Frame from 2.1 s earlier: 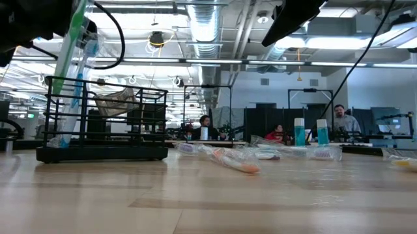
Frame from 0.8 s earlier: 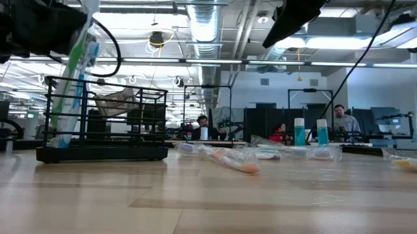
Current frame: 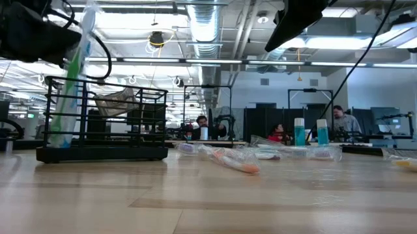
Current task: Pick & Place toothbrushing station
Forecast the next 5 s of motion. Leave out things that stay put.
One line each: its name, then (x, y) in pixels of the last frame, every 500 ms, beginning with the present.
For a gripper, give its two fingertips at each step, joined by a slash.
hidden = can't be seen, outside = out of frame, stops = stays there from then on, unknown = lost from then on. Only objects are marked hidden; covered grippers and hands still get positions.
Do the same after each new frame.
robot's left gripper: (85, 41)/(85, 41) (85, 46)/(84, 46) (84, 50)/(84, 50) (88, 46)/(81, 42) (91, 19)/(76, 7) outside outside (144, 0)/outside (145, 5)/outside (146, 7)/(144, 2) (146, 8)/(144, 3)
robot's right gripper: (270, 48)/(267, 51) (270, 47)/(267, 50) (270, 47)/(267, 50) (270, 47)/(267, 50) (270, 47)/(267, 50) (270, 47)/(267, 50) (269, 47)/(266, 50) (262, 57)/(260, 59) (230, 100)/(233, 104) (219, 128)/(224, 133) (211, 130)/(216, 135)

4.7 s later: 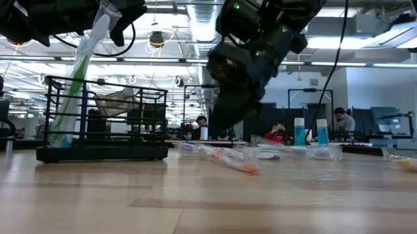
orange wrapped toothbrush: (229, 159) (230, 159) (233, 161) (235, 161) stops
robot's right gripper: (211, 129)/(216, 134) (212, 141)/(217, 146) (207, 151)/(212, 156) (208, 153)/(212, 158) (213, 166)/(215, 168) (211, 160)/(211, 161) (210, 155)/(211, 158) (209, 136)/(210, 140) (213, 134)/(214, 144) (208, 138)/(212, 149) (206, 145)/(211, 152)

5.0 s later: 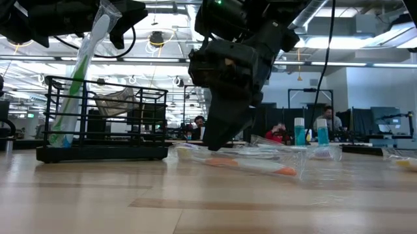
green wrapped toothbrush: (78, 78) (78, 78) (53, 73) (63, 77) stops
orange wrapped toothbrush: (238, 162) (229, 163) (229, 161) (235, 157) (226, 122) (209, 112) (191, 129) (173, 145) (166, 151) stops
black wire caddy: (104, 122) (104, 122) (91, 121) stops
blue wrapped toothbrush: (74, 92) (74, 92) (65, 91) (70, 92) stops
robot's right gripper: (206, 145)/(211, 152) (203, 173)/(208, 176) (202, 172)/(203, 172) (205, 156)/(205, 156) (212, 103)/(212, 103) (211, 41)/(211, 41) (212, 69)/(212, 69) (200, 113)/(200, 113) (190, 137)/(193, 141) (177, 141)/(184, 146) (169, 138)/(178, 141)

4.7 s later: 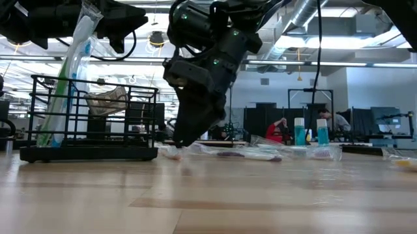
orange wrapped toothbrush: (166, 151) (164, 151) (163, 151) (156, 150) (157, 150) (171, 117) (185, 60) (186, 27) (184, 2) (188, 1) (188, 1)
robot's left gripper: (147, 18)/(145, 13) (147, 18)/(145, 13) (147, 19)/(145, 13) (147, 19)/(145, 13) (147, 19)/(145, 13) (147, 18)/(145, 13) (147, 18)/(145, 13) (147, 16)/(145, 11) (145, 3)/outside outside outside
robot's right gripper: (176, 141)/(184, 145) (169, 138)/(179, 141) (167, 156)/(178, 157) (174, 170)/(182, 169) (184, 166)/(185, 166) (197, 123)/(197, 123) (207, 66)/(207, 66) (204, 29)/(204, 29) (191, 10)/(191, 10) outside outside

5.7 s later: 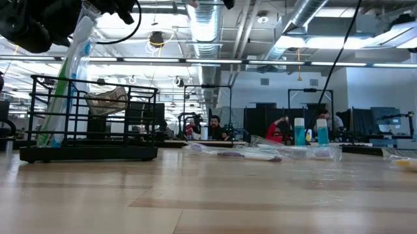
orange wrapped toothbrush: (188, 1) (188, 1) (187, 1) (186, 1) (177, 1) (151, 2) (119, 2) (97, 2) (83, 5) (72, 10) (63, 19)
robot's left gripper: outside outside outside outside outside outside outside outside outside outside (75, 12)/(72, 11)
robot's right gripper: outside outside/(182, 0) outside outside outside (190, 9)/(193, 17) (193, 12)/(195, 20) (195, 15)/(197, 22) stops

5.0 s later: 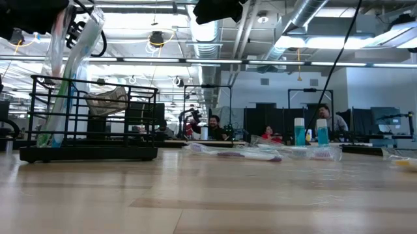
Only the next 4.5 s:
orange wrapped toothbrush: (63, 19) (58, 41) (55, 61) (54, 70) (53, 78) (52, 78) (53, 75) (55, 68) (52, 77) (53, 76)
robot's left gripper: (75, 12)/(72, 11) (72, 36)/(70, 34) (71, 54)/(69, 53) (71, 65)/(68, 64) (77, 77)/(71, 74) (77, 73)/(70, 69) (75, 68)/(68, 64) (77, 58)/(70, 54) (79, 72)/(67, 65) (83, 38)/(54, 19)

